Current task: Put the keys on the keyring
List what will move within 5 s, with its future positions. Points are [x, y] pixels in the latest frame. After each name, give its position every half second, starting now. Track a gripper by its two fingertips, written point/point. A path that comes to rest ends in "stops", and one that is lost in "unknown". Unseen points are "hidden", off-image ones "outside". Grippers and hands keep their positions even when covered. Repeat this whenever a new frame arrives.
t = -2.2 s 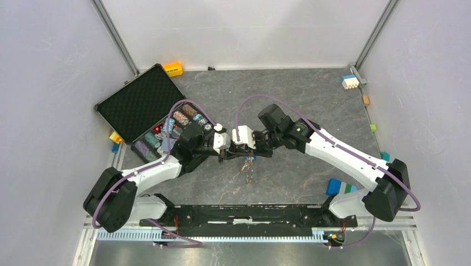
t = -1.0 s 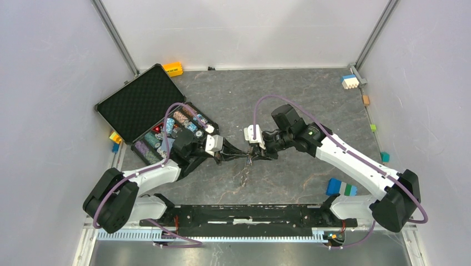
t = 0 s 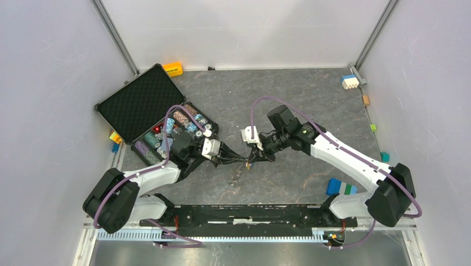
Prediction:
large metal keyring: [238, 172] [238, 172] [238, 169] [238, 168] [237, 168] [237, 168] [241, 167] [246, 166] stops
robot's left gripper: [247, 159]/[247, 159] [247, 159]/[247, 159] [247, 156]/[247, 156] [247, 154]/[247, 154] [246, 154]/[246, 154] [246, 154]/[246, 154] [246, 152]/[246, 152] stops
robot's right gripper: [248, 161]/[248, 161] [248, 161]/[248, 161] [248, 158]/[248, 158] [248, 157]/[248, 157] [249, 157]/[249, 157] [247, 157]/[247, 157] [248, 158]/[248, 155] [249, 156]/[249, 149] [248, 153]/[248, 149] stops

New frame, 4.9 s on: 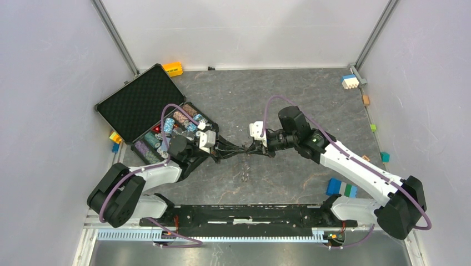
robot's right gripper: [246, 152]/[246, 152] [248, 150]/[248, 150] [251, 152]/[251, 152] [251, 151]/[251, 151] [251, 151]/[251, 151] [252, 152]/[252, 152] [253, 151]/[253, 151] [253, 152]/[253, 152] [256, 155]/[256, 143] [254, 159]/[253, 147] [250, 161]/[249, 155]

